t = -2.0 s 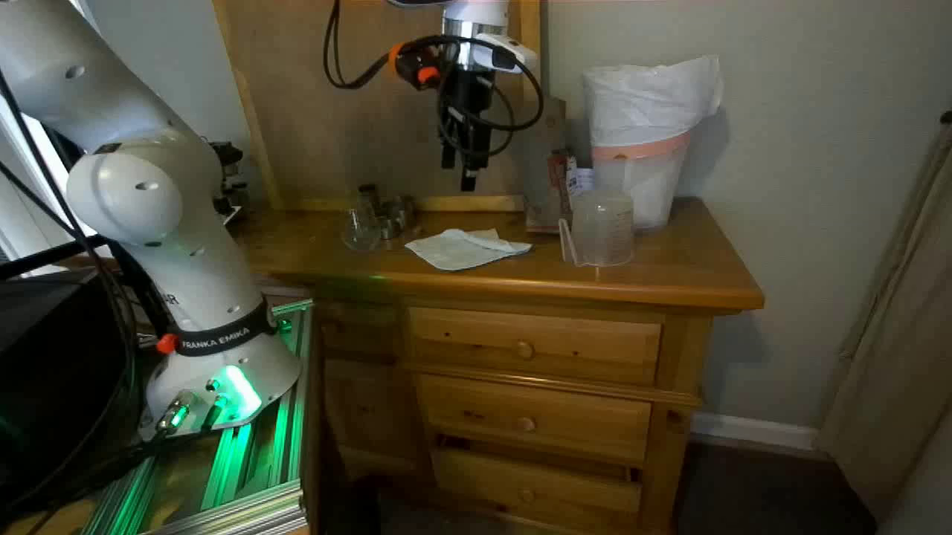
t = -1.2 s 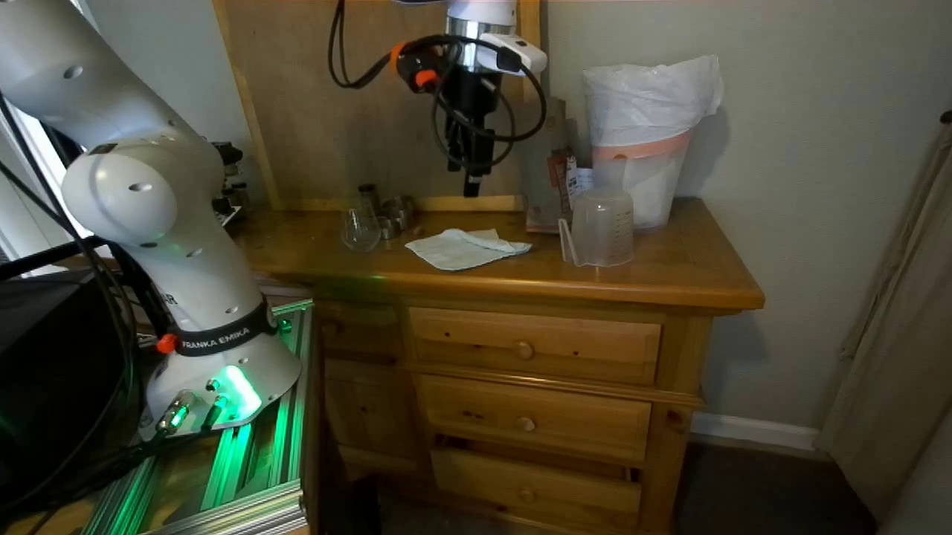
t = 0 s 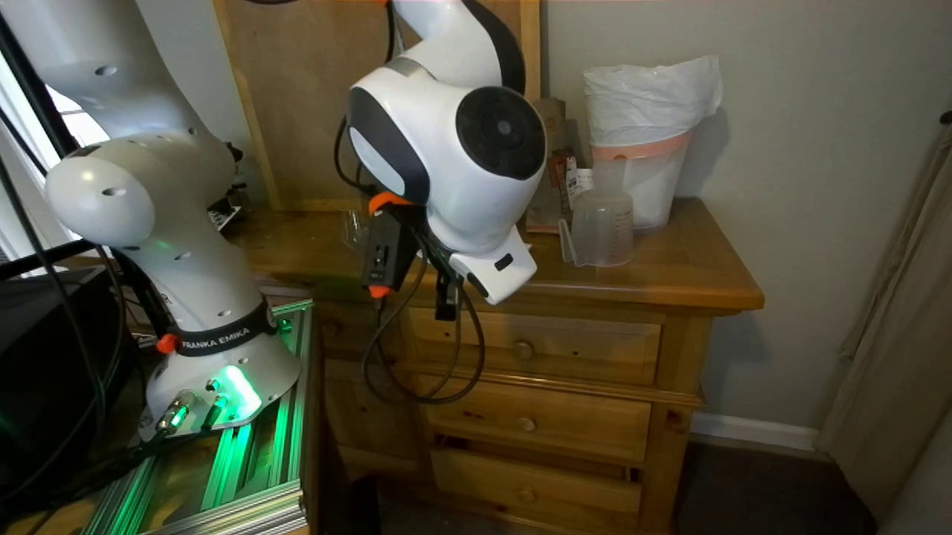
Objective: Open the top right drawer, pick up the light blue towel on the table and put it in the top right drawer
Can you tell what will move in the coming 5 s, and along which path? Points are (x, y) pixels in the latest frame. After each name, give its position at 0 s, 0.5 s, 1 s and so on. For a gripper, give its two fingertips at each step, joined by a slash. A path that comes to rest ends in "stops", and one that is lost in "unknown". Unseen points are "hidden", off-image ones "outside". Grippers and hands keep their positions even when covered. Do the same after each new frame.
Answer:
gripper: (440, 308)/(446, 255) (445, 319)/(453, 265) (446, 350)/(460, 297) (461, 360)/(477, 313) (460, 368)/(479, 325) (459, 366)/(474, 322) (463, 375)/(464, 331) (473, 370)/(469, 328) (473, 370)/(469, 328) (491, 369)/(484, 329) (518, 371)/(513, 332)

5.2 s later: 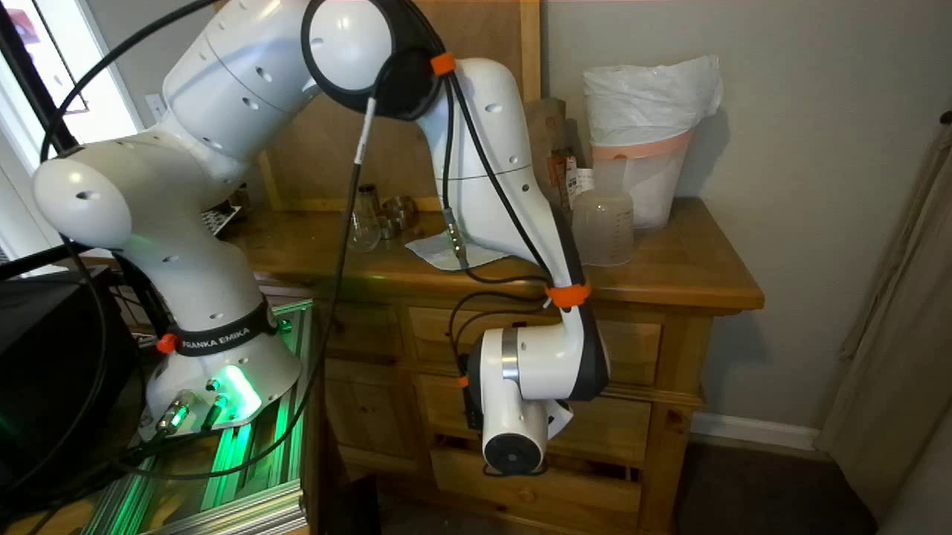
gripper: (524, 371)/(519, 332) (522, 376)/(520, 340) (521, 375)/(521, 341) (519, 367)/(521, 341) (520, 360)/(521, 341) (519, 366)/(521, 347) (514, 385)/(516, 364) (521, 402)/(523, 378) (519, 406)/(522, 365) (500, 382)/(495, 334) (486, 345)/(468, 300)

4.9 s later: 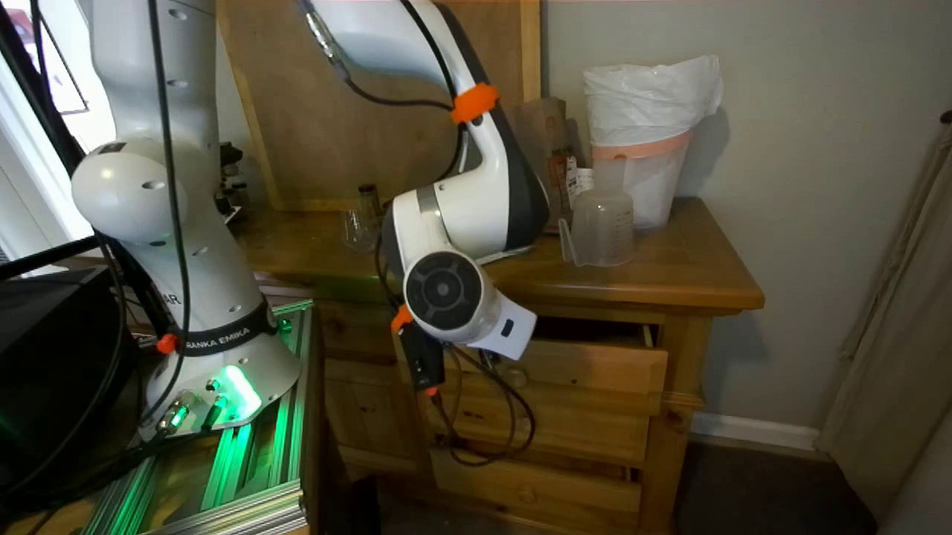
light blue towel: (464, 248) (464, 248) (464, 248) (464, 248) (464, 248) (464, 248) (464, 248) (464, 248) (470, 250) (476, 252) (481, 259)
gripper: (487, 349)/(470, 303) (484, 319)/(459, 280) (483, 295)/(449, 266) (477, 262)/(437, 246) (473, 246)/(432, 241) (472, 240)/(432, 240) (487, 240)/(447, 243) (501, 250)/(462, 252) (507, 248)/(478, 250) (505, 250)/(496, 250) (503, 257)/(497, 257)

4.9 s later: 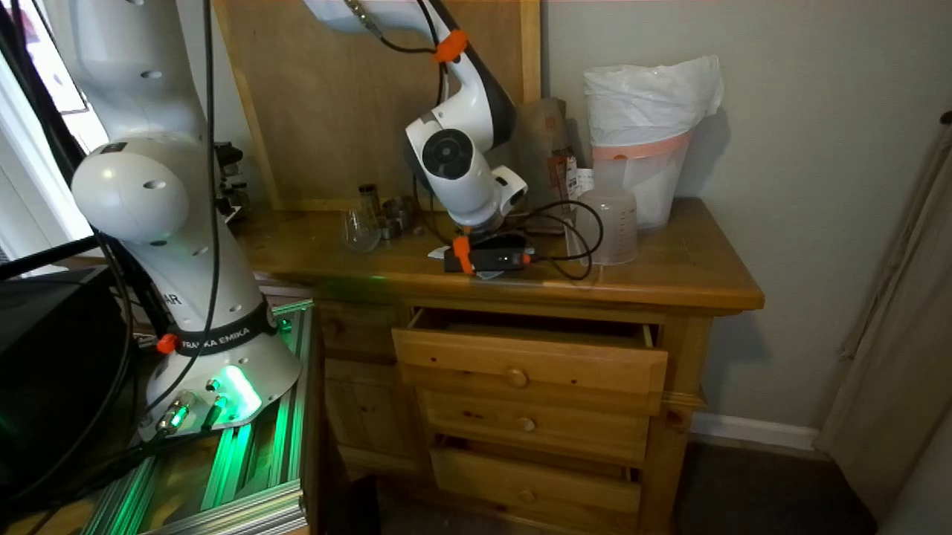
light blue towel: (480, 257) (479, 274) (477, 281) (479, 276) (474, 281) (476, 288) (480, 297) (485, 303) (489, 308) (494, 313) (492, 330)
gripper: (504, 255)/(498, 256) (495, 272)/(489, 272) (498, 273)/(491, 273) (508, 255)/(502, 255) (499, 267)/(493, 267) (491, 278)/(486, 277) (499, 289)/(493, 289) (506, 297)/(500, 297) (513, 290)/(507, 290) (518, 302)/(511, 302) (515, 312)/(509, 311)

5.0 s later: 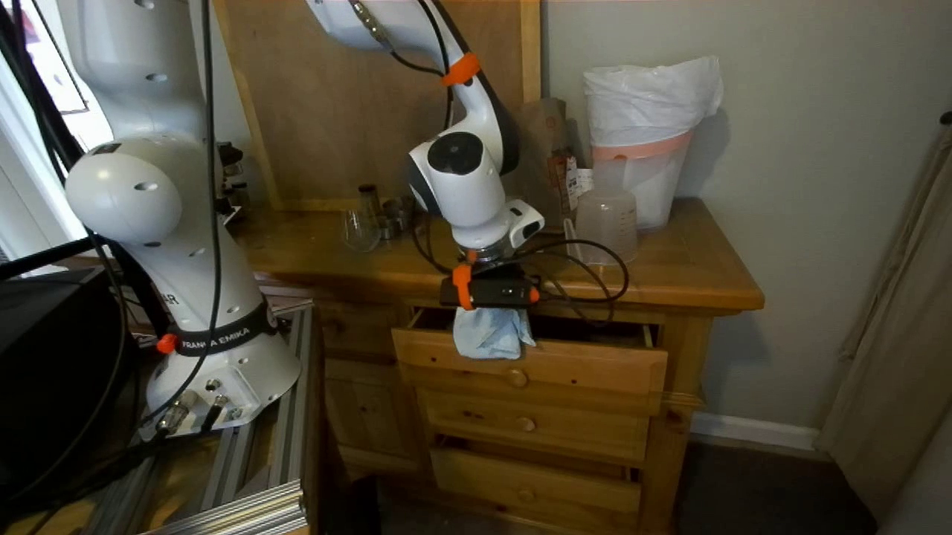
light blue towel: (492, 330) (492, 346) (489, 349) (486, 346) (482, 342) (482, 337) (483, 334) hidden hidden hidden hidden
gripper: (515, 312)/(509, 311) (512, 322)/(506, 322) (507, 326)/(501, 325) (498, 324)/(492, 324) (500, 327)/(480, 324) (508, 326)/(490, 324) (522, 329)/(492, 326) (524, 331)/(492, 329) (534, 343)/(487, 339) (521, 355)/(494, 351) (503, 355)/(502, 355)

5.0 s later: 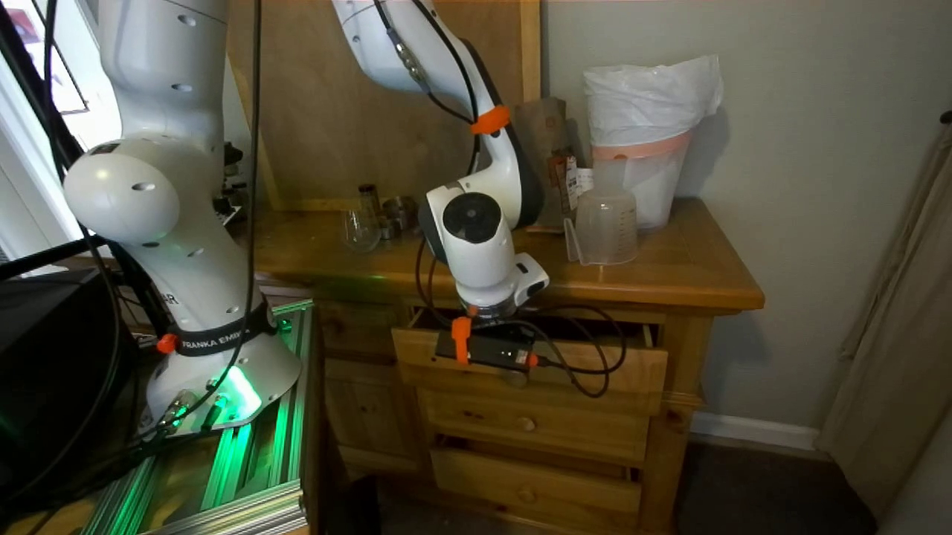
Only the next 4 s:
gripper: (503, 355)/(502, 355) (505, 355)/(503, 355) (505, 347)/(504, 347) (507, 334)/(506, 334) (506, 330)/(506, 329) (509, 345)/(500, 343) (520, 359)/(487, 353) (521, 331)/(473, 329) (514, 281)/(465, 284)

